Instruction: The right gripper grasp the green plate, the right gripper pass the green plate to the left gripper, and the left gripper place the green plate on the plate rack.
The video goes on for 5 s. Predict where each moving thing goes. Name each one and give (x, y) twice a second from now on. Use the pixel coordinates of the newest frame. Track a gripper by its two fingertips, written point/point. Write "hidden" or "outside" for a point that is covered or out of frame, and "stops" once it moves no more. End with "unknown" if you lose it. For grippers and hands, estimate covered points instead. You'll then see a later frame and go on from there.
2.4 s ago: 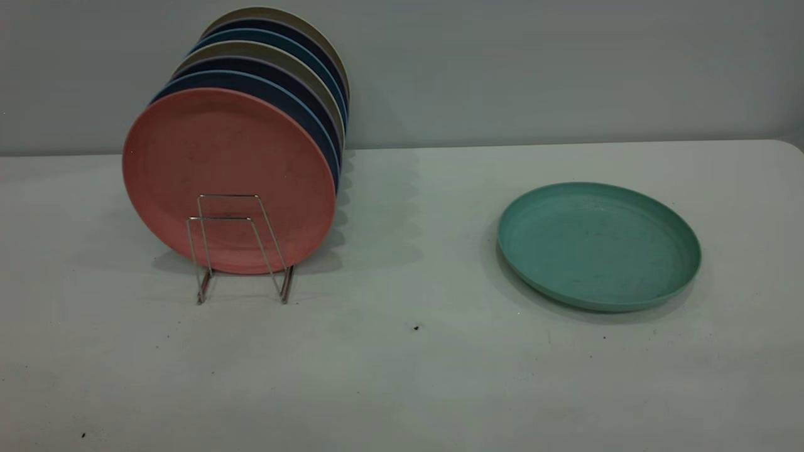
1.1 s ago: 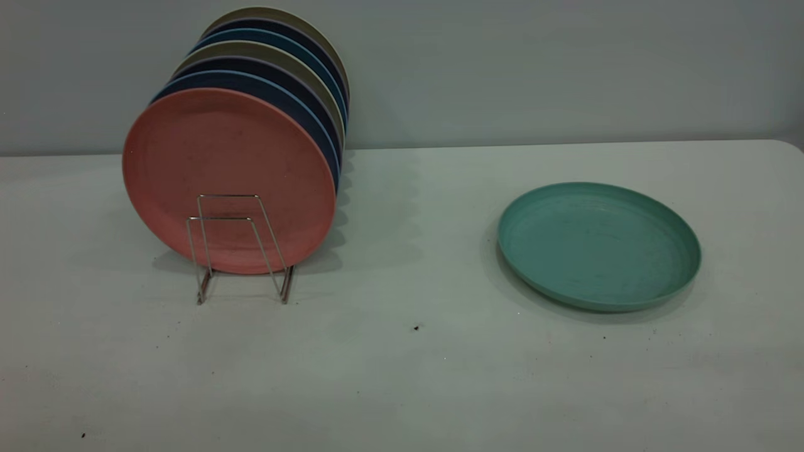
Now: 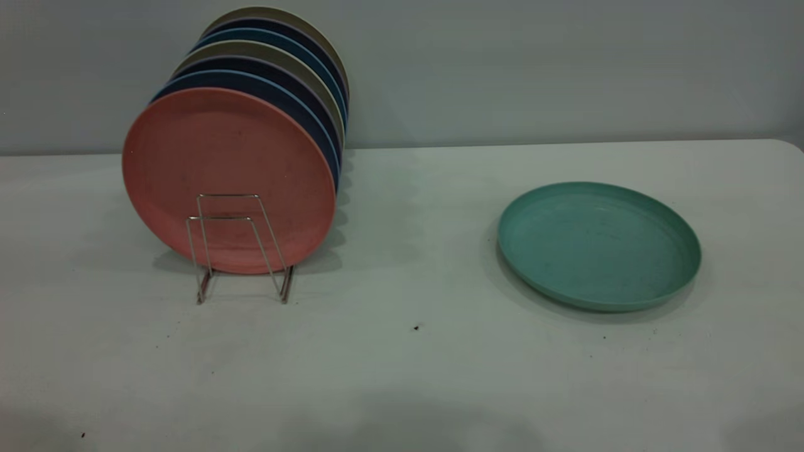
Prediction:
green plate: (599, 246) (599, 246) (599, 246) (599, 246) (589, 244) (563, 212) (509, 203) (458, 198) (445, 205) (392, 193) (193, 134)
robot's left gripper: outside (92, 91)/(138, 83) (317, 167)/(358, 158) (360, 216)/(401, 212) (360, 215)/(401, 211) (364, 209)/(406, 201) (365, 184)/(408, 168) (375, 175)/(402, 165) (383, 169)/(391, 166) (366, 134)/(374, 134) (167, 39)/(170, 46)
robot's right gripper: outside (682, 166)/(728, 181) (685, 221)/(723, 244) (679, 250)/(711, 274) (660, 252)/(678, 266) (646, 233)/(646, 234) (588, 198)/(588, 198) (532, 194)/(532, 195) (518, 173)/(527, 183) outside/(606, 12) outside

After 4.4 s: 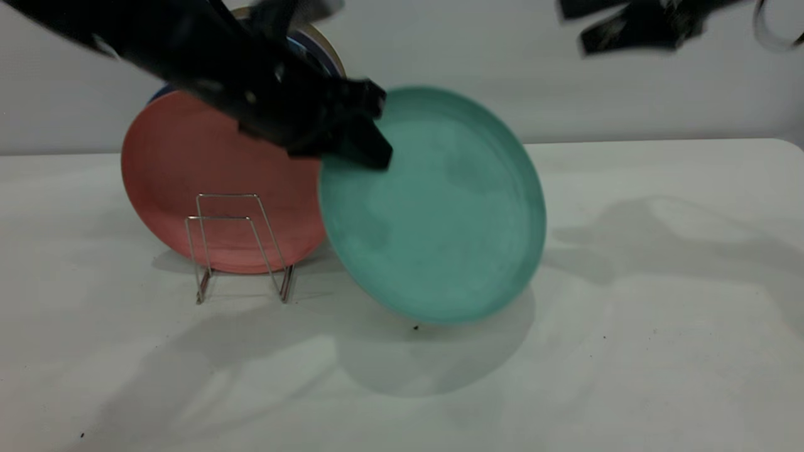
green plate: (432, 205) (233, 145) (141, 100) (147, 98) (170, 131) (195, 165) (214, 191) (218, 200) stops
robot's left gripper: (378, 158)/(386, 157) (214, 52)/(219, 57) (124, 13)/(122, 24) (154, 35)/(152, 45) (175, 52)/(174, 63) (193, 95)/(191, 105) (208, 91)/(205, 122) (197, 66)/(202, 101) (144, 48)/(148, 79) outside outside
robot's right gripper: (566, 9)/(584, 44) outside (755, 44)/(774, 68) outside outside outside outside outside outside outside outside

